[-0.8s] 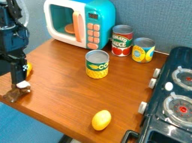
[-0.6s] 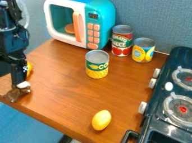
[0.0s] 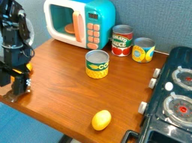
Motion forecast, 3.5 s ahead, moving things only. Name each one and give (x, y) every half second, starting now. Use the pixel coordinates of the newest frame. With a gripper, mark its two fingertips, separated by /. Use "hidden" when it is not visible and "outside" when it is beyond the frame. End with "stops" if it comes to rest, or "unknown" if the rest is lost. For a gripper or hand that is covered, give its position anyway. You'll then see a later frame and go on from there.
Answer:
brown and white plush dog: (17, 91) (18, 93) (22, 85) (48, 79) (69, 82) (80, 90) (80, 97) (80, 99)
black robot gripper: (19, 94)/(4, 85) (20, 102)/(8, 93) (21, 95)/(13, 88) (46, 88)/(40, 81) (66, 90)/(61, 84) (76, 98)/(71, 91) (77, 105)/(70, 96) (77, 96)/(67, 85)

